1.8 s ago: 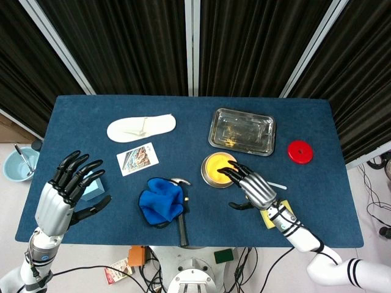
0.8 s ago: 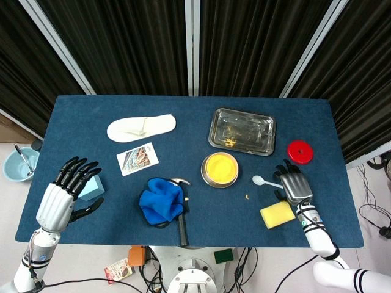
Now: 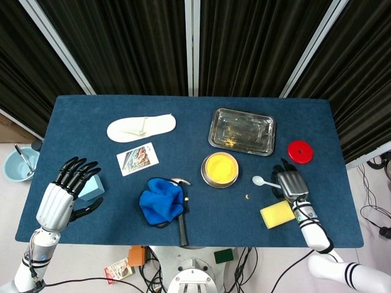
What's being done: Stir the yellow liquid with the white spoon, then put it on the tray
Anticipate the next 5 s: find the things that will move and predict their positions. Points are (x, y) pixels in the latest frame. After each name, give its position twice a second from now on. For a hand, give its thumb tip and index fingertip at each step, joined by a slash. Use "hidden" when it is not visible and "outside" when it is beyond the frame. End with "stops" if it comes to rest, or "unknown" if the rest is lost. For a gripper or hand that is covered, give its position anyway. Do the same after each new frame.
white plastic spoon: (268, 184) (270, 182) (269, 170) (237, 162) (228, 162) (228, 162) (228, 162) (227, 162) (227, 162) (227, 161) (227, 156)
left robot hand: (102, 198)/(101, 169) (102, 198)/(100, 169) (103, 197)/(102, 169) (97, 198)/(94, 168) (95, 198)/(91, 169) (94, 199)/(90, 169) (92, 199)/(88, 169) (90, 199)/(85, 169) stops
right robot hand: (275, 189)/(273, 178) (277, 186)/(275, 175) (276, 174)/(274, 163) (244, 165)/(240, 154) (234, 164)/(230, 153) (236, 162)/(233, 152) (234, 162)/(228, 152) (232, 162)/(224, 152) (232, 162)/(225, 151) (231, 161)/(224, 151) (230, 157)/(223, 149)

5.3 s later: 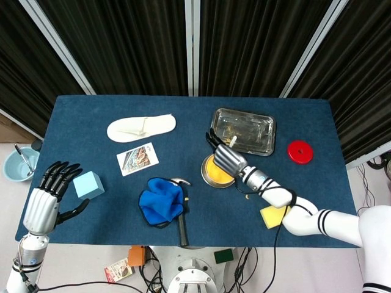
white plastic spoon: (227, 151) (227, 154) (227, 157) (232, 157) (232, 151) (226, 154) (223, 159) (231, 155) (229, 156) (221, 158) (220, 153)
right robot hand: (230, 153)/(222, 147) (230, 155)/(222, 149) (230, 158)/(221, 151) (234, 159)/(228, 150) (236, 153)/(229, 146) (231, 153)/(223, 149) (227, 158)/(220, 154) (234, 156)/(227, 148) (233, 156)/(225, 151) (224, 156)/(219, 155) (223, 151)/(217, 150)

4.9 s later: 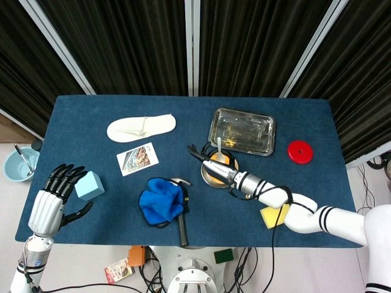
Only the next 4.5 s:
white plastic spoon: (220, 153) (220, 151) (222, 151) (220, 153) (224, 152) (226, 151) (237, 143) (248, 137) (246, 140) (244, 142)
right robot hand: (223, 151)/(217, 150) (223, 149)/(218, 147) (225, 150)/(219, 148) (223, 152)/(218, 150) (227, 151)/(222, 148) (229, 151)/(225, 147) (240, 145)/(236, 136) (251, 140)/(248, 128) (249, 141)/(250, 128) (249, 141)/(247, 126)

